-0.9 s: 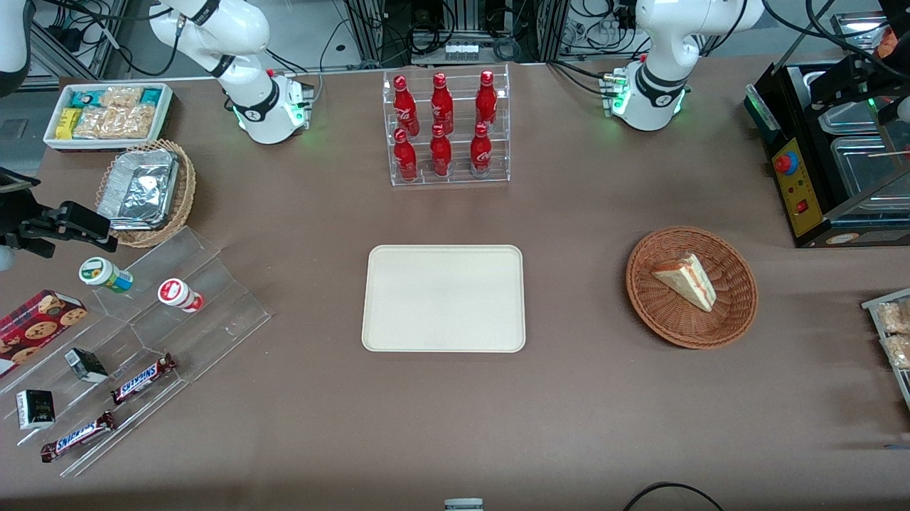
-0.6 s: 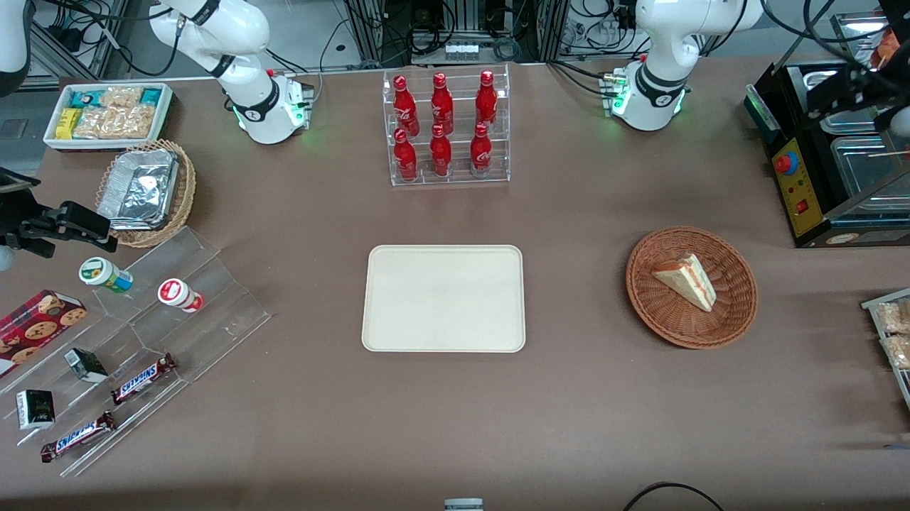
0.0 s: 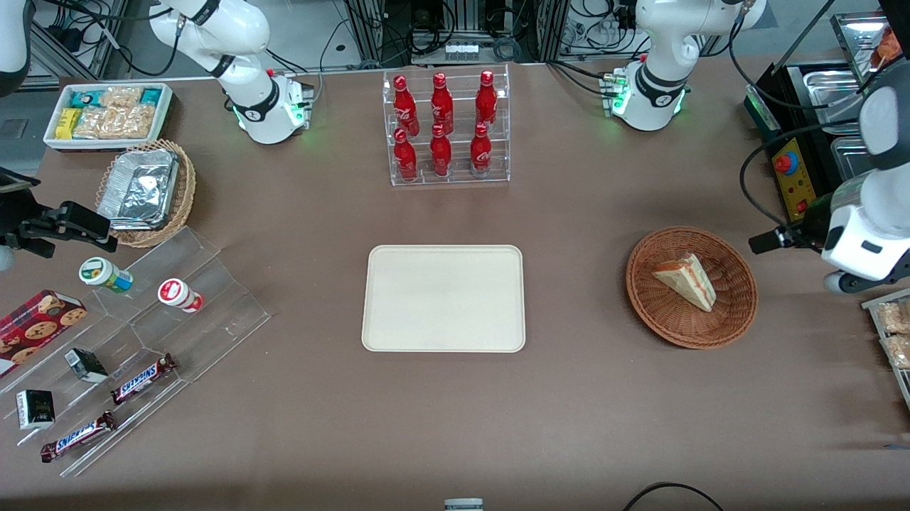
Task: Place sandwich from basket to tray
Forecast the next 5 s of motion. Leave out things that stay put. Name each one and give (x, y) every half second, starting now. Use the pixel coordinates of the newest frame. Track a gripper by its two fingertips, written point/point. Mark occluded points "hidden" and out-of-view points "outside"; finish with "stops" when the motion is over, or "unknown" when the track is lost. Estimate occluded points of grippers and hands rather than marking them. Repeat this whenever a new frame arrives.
triangular sandwich: (687, 281) (687, 281) (687, 281) (687, 281) (687, 281) (688, 281) (698, 268) (667, 249) (587, 255) (532, 274) (509, 283)
gripper: (755, 245)/(804, 228) (733, 258)/(771, 237) (698, 277)/(727, 252) (676, 287)/(700, 260) (675, 283)/(699, 256) (680, 276)/(691, 263) (701, 257)/(709, 250) (676, 225)/(687, 221) (580, 211)/(592, 210) (512, 253)/(524, 253) (488, 265)/(498, 266)

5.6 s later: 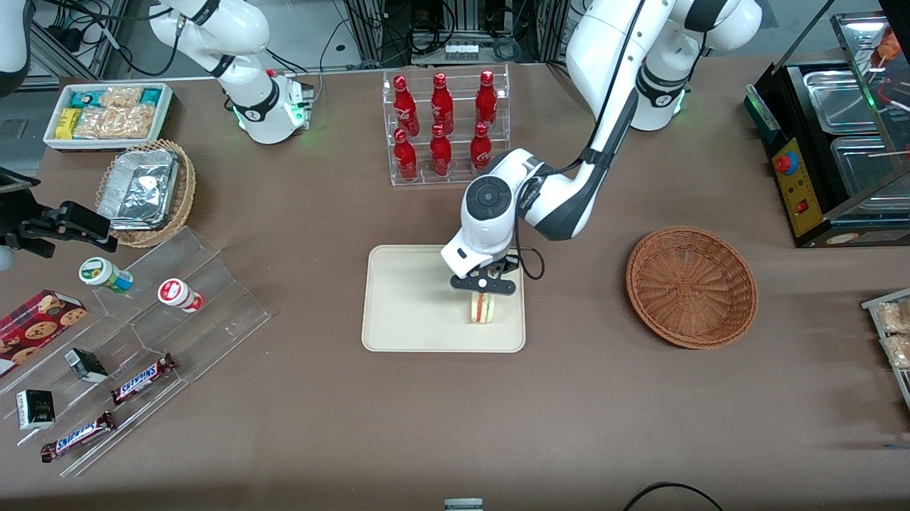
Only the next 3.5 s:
gripper: (482, 273)/(492, 274) (478, 278)/(492, 279) (467, 269)/(505, 272) (496, 224)/(545, 226) (562, 179)/(619, 185) (660, 171)/(720, 177) (751, 186)/(811, 183) (775, 187)/(834, 182)

